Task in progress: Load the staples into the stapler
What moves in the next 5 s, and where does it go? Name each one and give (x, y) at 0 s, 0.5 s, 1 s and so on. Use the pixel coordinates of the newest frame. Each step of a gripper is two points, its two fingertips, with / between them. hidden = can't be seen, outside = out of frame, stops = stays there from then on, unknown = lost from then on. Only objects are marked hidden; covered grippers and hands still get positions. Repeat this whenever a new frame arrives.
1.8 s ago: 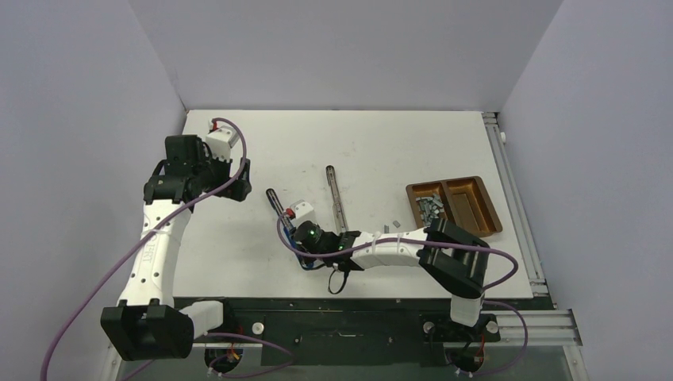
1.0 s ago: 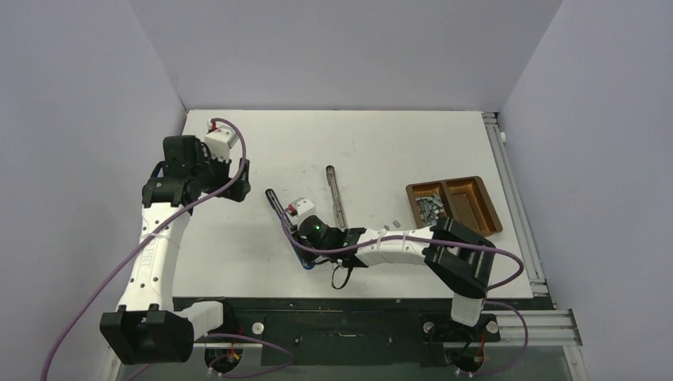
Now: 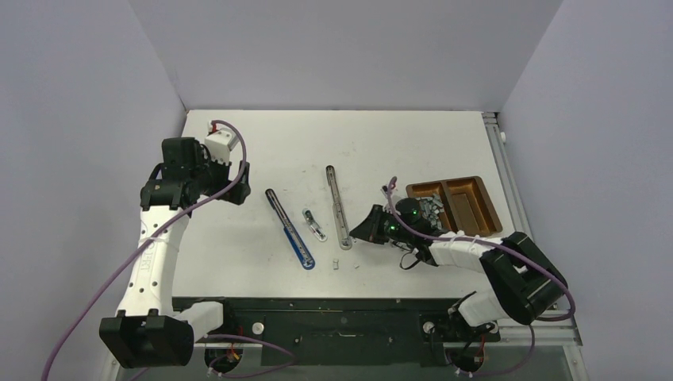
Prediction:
robot's left gripper: (219, 179)/(250, 190) (220, 180)/(250, 191) (221, 183)/(251, 194) (219, 183)/(250, 195) (219, 183)/(250, 195) (219, 183)/(249, 195) (218, 183)/(249, 195) (218, 183)/(249, 195) (224, 184)/(253, 196) (240, 181)/(267, 196) (283, 197)/(299, 214)
robot's right gripper: (349, 234)/(351, 234) (355, 238)/(358, 240) (359, 237)/(367, 237) (357, 265)/(368, 261) (357, 273)/(366, 269) (350, 272)/(358, 268) (350, 265)/(359, 261) (350, 264)/(361, 260) (349, 265)/(359, 261) (361, 266)/(368, 263) (356, 264)/(367, 261)

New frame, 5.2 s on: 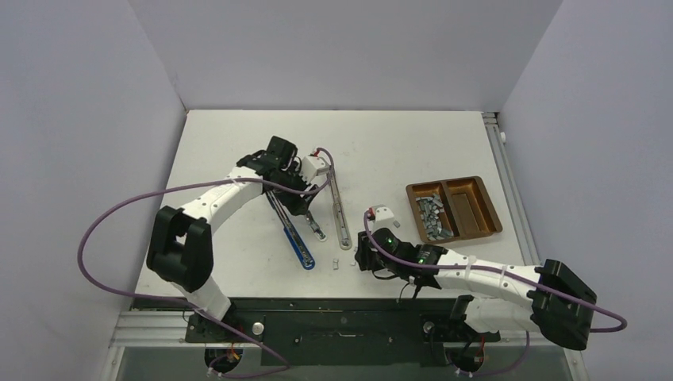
robot's left gripper: (295, 198)/(306, 212) (292, 196)/(301, 211) (298, 201)/(308, 217) (294, 200)/(305, 218) (250, 177)/(275, 197) (219, 174)/(250, 191) (223, 176)/(252, 192) stops
robot's right gripper: (357, 257)/(368, 253) (364, 251)/(375, 249) (364, 251)/(375, 249) (358, 256)/(370, 253) (343, 256)/(358, 253) (342, 260)/(354, 259) (346, 259)/(357, 260) (350, 258)/(359, 260) stops

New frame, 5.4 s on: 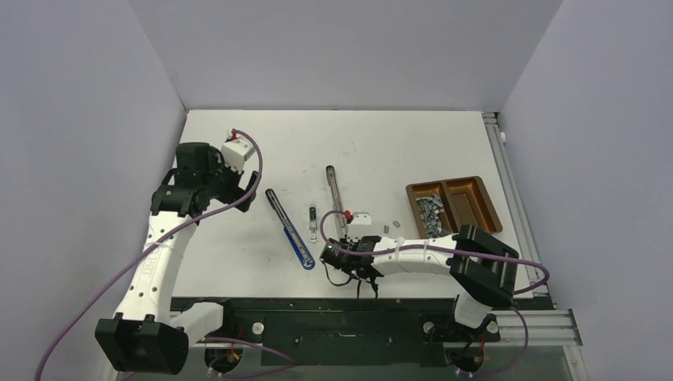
robot's right gripper: (352, 261)/(356, 262) (325, 236)/(329, 236) (318, 227)/(322, 226) stops

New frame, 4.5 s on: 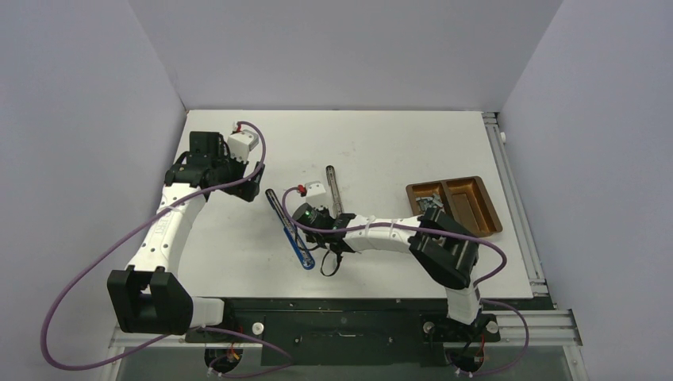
robot's right gripper: (311, 228)/(315, 227) (315, 229)/(319, 228) (314, 229)/(318, 228) (313, 228)/(316, 227) (312, 228)/(316, 227) (313, 229)/(316, 228) (313, 229)/(316, 228) (313, 229)/(316, 228) (313, 231)/(317, 230) (311, 230)/(321, 227) (327, 216)/(341, 214)

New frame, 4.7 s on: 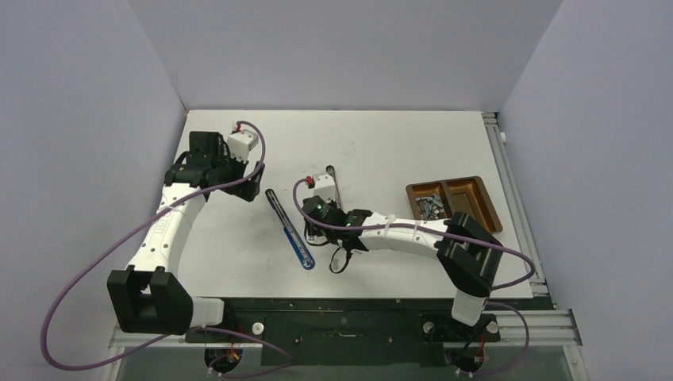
robot's left gripper: (231, 177)/(259, 191) (234, 178)/(261, 190) (228, 181)/(257, 194) (241, 177)/(265, 191) (249, 174)/(273, 185) (249, 166)/(273, 176) (249, 167)/(272, 177) (245, 167)/(269, 178) (242, 164)/(267, 176) (242, 165)/(267, 178) (253, 177)/(274, 195)
robot's right gripper: (311, 221)/(321, 219) (352, 225)/(368, 224) (361, 245)/(379, 242) (360, 247)/(375, 240) (356, 253)/(370, 244) (353, 254)/(366, 245) (349, 254)/(359, 247) (350, 258)/(360, 251) (352, 259)/(361, 253) (358, 252)/(362, 250) (357, 236)/(363, 233)

